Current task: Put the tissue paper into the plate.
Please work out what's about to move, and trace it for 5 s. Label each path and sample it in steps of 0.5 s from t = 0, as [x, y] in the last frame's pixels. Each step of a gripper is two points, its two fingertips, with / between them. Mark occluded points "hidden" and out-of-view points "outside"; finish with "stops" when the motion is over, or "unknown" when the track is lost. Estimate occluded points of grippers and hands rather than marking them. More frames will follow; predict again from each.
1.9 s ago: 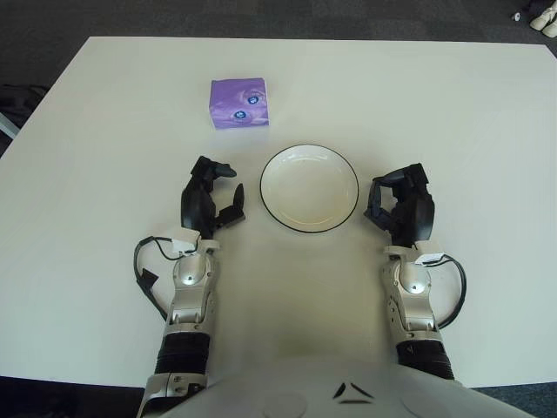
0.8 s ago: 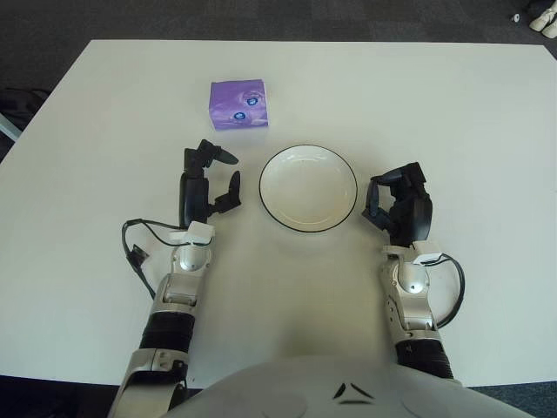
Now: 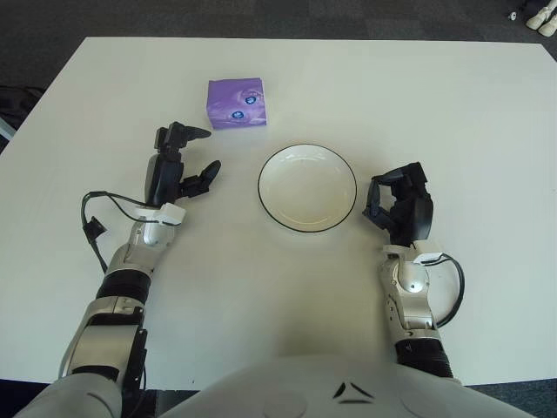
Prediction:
left robot gripper: [219, 162]/[210, 134] [225, 164]/[207, 106] [231, 144]/[217, 75] [237, 126]/[226, 53] [244, 112]/[236, 39] [252, 114]/[250, 49] [266, 119]/[267, 62] [268, 126]/[269, 75] [270, 129]/[271, 79] [269, 133]/[272, 83] [268, 137]/[273, 85]

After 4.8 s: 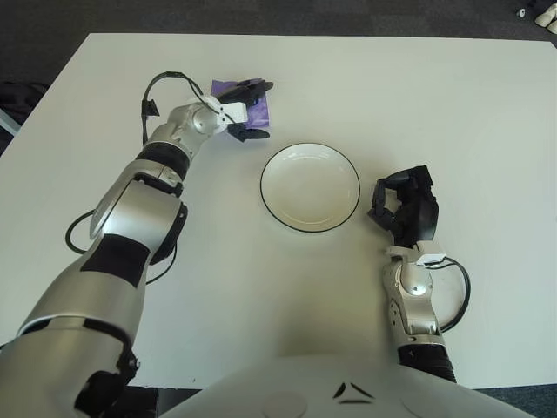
purple tissue pack: [239, 104] [240, 107] [241, 110] [241, 111] [240, 113] [239, 113] [239, 113] [240, 114] [242, 115] stops
left robot gripper: [269, 135]/[272, 84] [267, 139]/[274, 87] [265, 144]/[275, 89] [262, 140]/[275, 77] [259, 132]/[272, 56] [258, 121]/[270, 36] [264, 121]/[274, 53] [267, 125]/[276, 67] [267, 131]/[277, 78] [266, 137]/[277, 88] [267, 142]/[278, 93]

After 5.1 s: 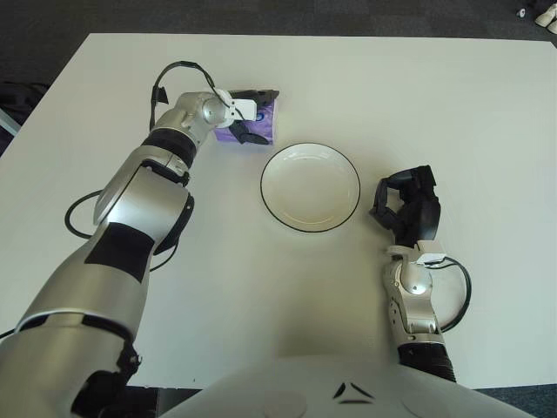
purple tissue pack: [245, 118] [246, 118] [246, 118] [246, 118] [245, 118] [243, 118] [243, 118] [242, 116] [241, 112] [247, 110] [261, 110]
left robot gripper: [267, 143]/[278, 93] [265, 151]/[280, 92] [269, 149]/[280, 90] [269, 147]/[279, 92] [267, 144]/[276, 98] [265, 141]/[273, 99] [266, 139]/[271, 96] [265, 132]/[266, 90] [261, 120]/[257, 80] [263, 116]/[260, 75] [274, 119]/[277, 75]

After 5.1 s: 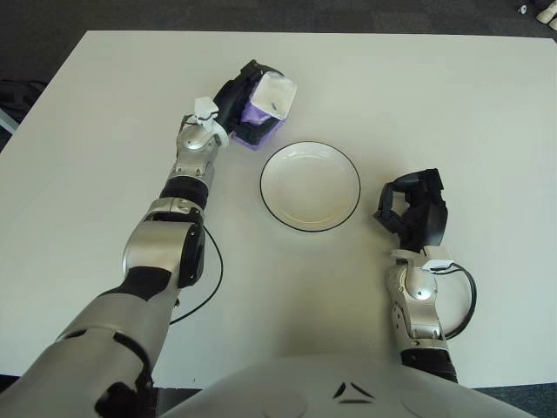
purple tissue pack: [265, 111] [286, 123] [300, 147] [304, 169] [304, 187] [304, 184] [306, 177] [307, 172] [308, 172] [309, 172] [307, 168]
left robot gripper: [277, 120]/[282, 75] [294, 143]/[310, 94] [301, 174]/[333, 126] [297, 199]/[341, 158] [290, 220]/[343, 188] [287, 220]/[341, 198] [294, 216]/[348, 185] [302, 215]/[356, 169] [305, 217]/[359, 156] [306, 215]/[355, 144] [301, 204]/[346, 129]

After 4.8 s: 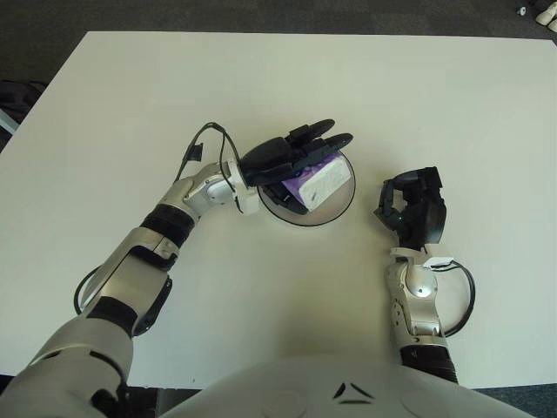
purple tissue pack: [310, 171] [305, 165] [303, 158] [305, 166] [307, 172] stops
left robot gripper: [306, 212]/[352, 137] [295, 195]/[339, 121] [293, 182]/[337, 110] [291, 194]/[343, 125] [290, 202]/[351, 141] [280, 201]/[348, 153] [278, 201]/[347, 157] [280, 197]/[345, 153] [272, 175]/[324, 116] [260, 146]/[296, 67] [253, 114]/[265, 26]

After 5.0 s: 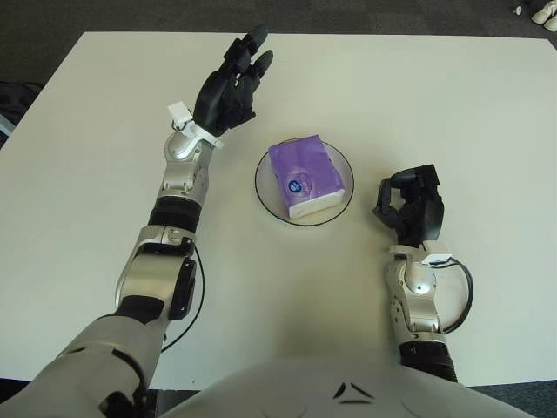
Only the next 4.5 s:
left robot gripper: [253, 114]/[265, 26] [236, 100]/[249, 51] [225, 99]/[238, 73] [222, 117]/[232, 91] [220, 133]/[227, 106] [223, 136]/[230, 110] [230, 144]/[237, 119] [229, 152]/[233, 136] [229, 158]/[231, 147] [231, 158]/[231, 149]

